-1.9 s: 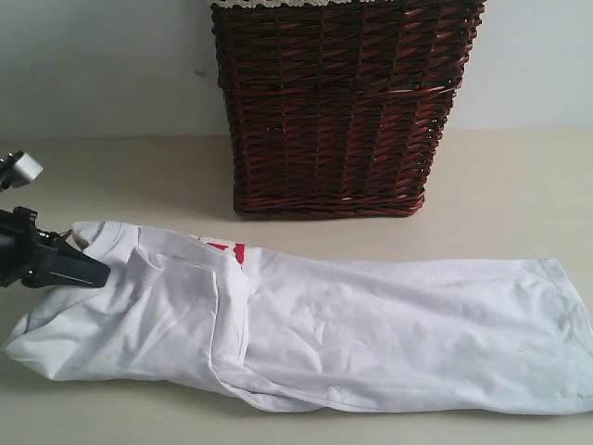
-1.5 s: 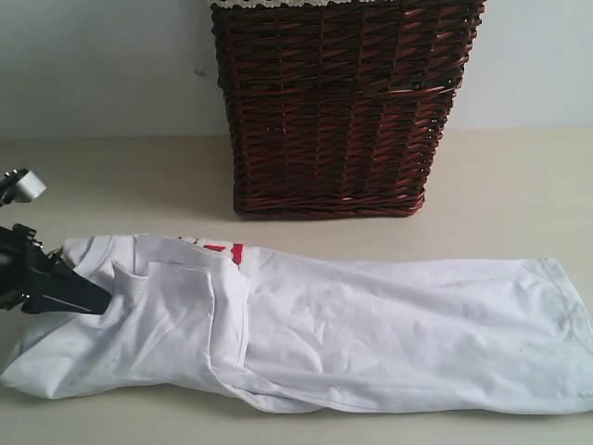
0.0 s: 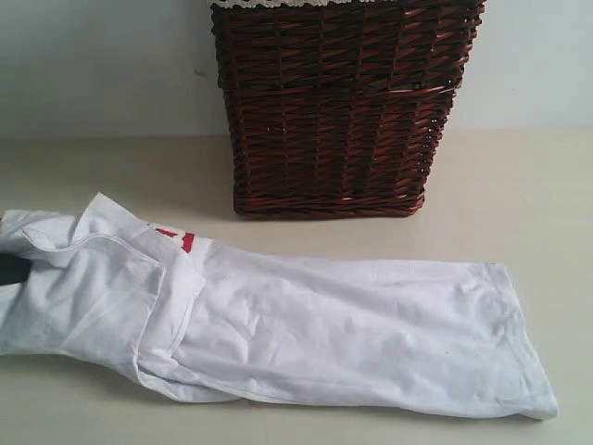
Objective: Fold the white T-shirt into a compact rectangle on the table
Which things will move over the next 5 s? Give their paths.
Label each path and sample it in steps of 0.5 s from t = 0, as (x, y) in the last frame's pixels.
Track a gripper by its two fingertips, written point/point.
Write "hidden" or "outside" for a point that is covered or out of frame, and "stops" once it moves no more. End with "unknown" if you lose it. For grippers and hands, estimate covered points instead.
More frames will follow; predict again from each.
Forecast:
white T-shirt: (255, 318) (255, 309) (250, 304) (229, 310) (215, 306) (223, 300) (243, 289) (268, 286) (289, 286) (313, 290) (352, 297)
robot's left gripper: (25, 265)/(31, 267) (90, 229)/(97, 232) (48, 215)/(56, 217) (1, 249)/(10, 250) outside outside (56, 181)/(64, 184) (141, 204)/(149, 209) (159, 155)/(168, 157) (229, 172)/(238, 176) (292, 210)/(300, 215)

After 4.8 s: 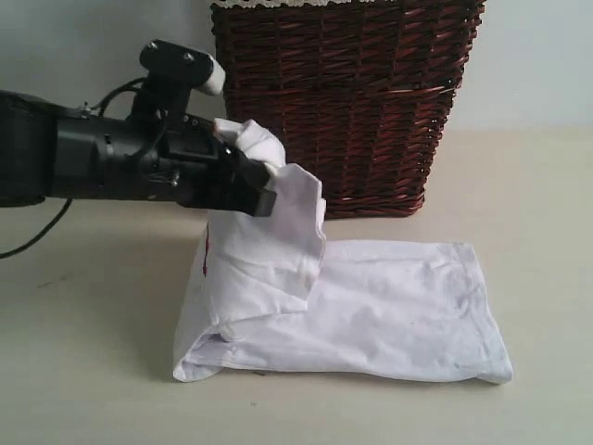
white T-shirt: (334, 290) (381, 307) (428, 323) (466, 337) (467, 338) (468, 338) (468, 338) (468, 338) (468, 338) (467, 339) (449, 339)
robot's left gripper: (266, 174)/(274, 178) (357, 224)/(365, 229) (448, 286)/(457, 294) (489, 278)/(527, 312) (504, 247)/(569, 299) (502, 168)/(552, 223) (378, 295)/(378, 295) (319, 318)/(319, 319) (323, 249)/(324, 249) (384, 351)/(384, 351) (343, 351)/(343, 352)

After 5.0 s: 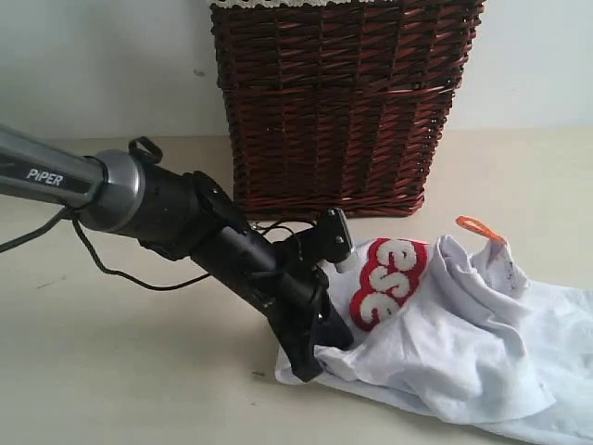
white T-shirt: (449, 339) (366, 329) (327, 346) (318, 348) stops
robot's left gripper: (343, 351)/(343, 352) (250, 332)/(250, 332) (207, 392)/(207, 393) (140, 69)/(140, 70) outside outside outside stops
robot's right gripper: outside outside outside outside outside outside outside outside (465, 279)/(477, 256) (318, 271)/(331, 231) (351, 303)/(356, 245)

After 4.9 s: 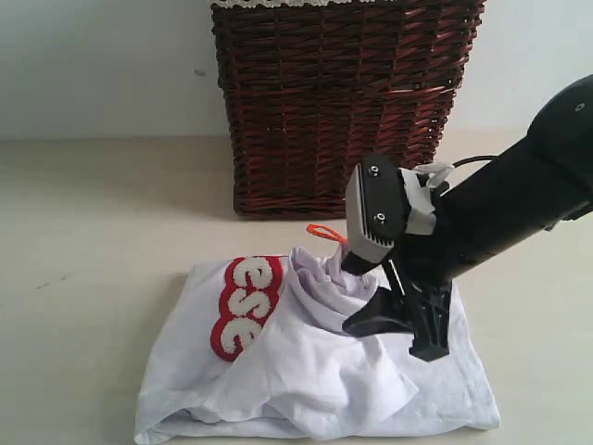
white T-shirt: (318, 348) (318, 348) (317, 345) (318, 349) (322, 344) (326, 337) (329, 332) stops
robot's right gripper: (346, 326)/(347, 267) (316, 302)/(327, 249) (309, 273)/(309, 269) (321, 315)/(319, 310) (313, 226)/(313, 221) (296, 197)/(297, 185) (267, 124)/(287, 71) (297, 281)/(288, 234) (306, 308)/(296, 273) (315, 301)/(314, 299) (354, 311)/(353, 309)

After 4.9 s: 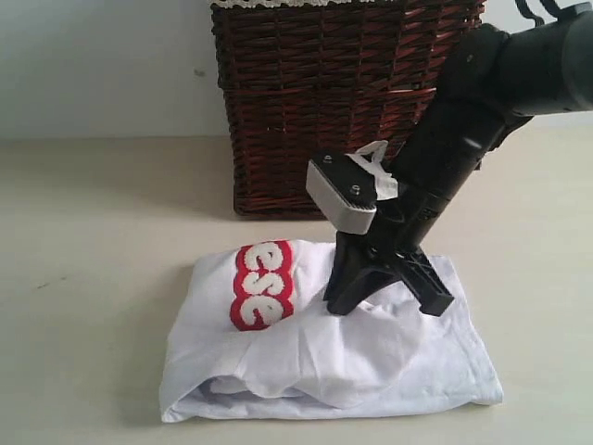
white T-shirt: (329, 333) (334, 333) (339, 333) (340, 334) (341, 341) stops
robot's right gripper: (333, 305)/(332, 303) (382, 316)/(381, 313) (345, 219)/(344, 196) (389, 342)/(388, 342) (380, 265)/(380, 265) (371, 285)/(371, 284) (409, 259)/(410, 259) (419, 267)/(420, 266) (450, 45)/(450, 45) outside outside

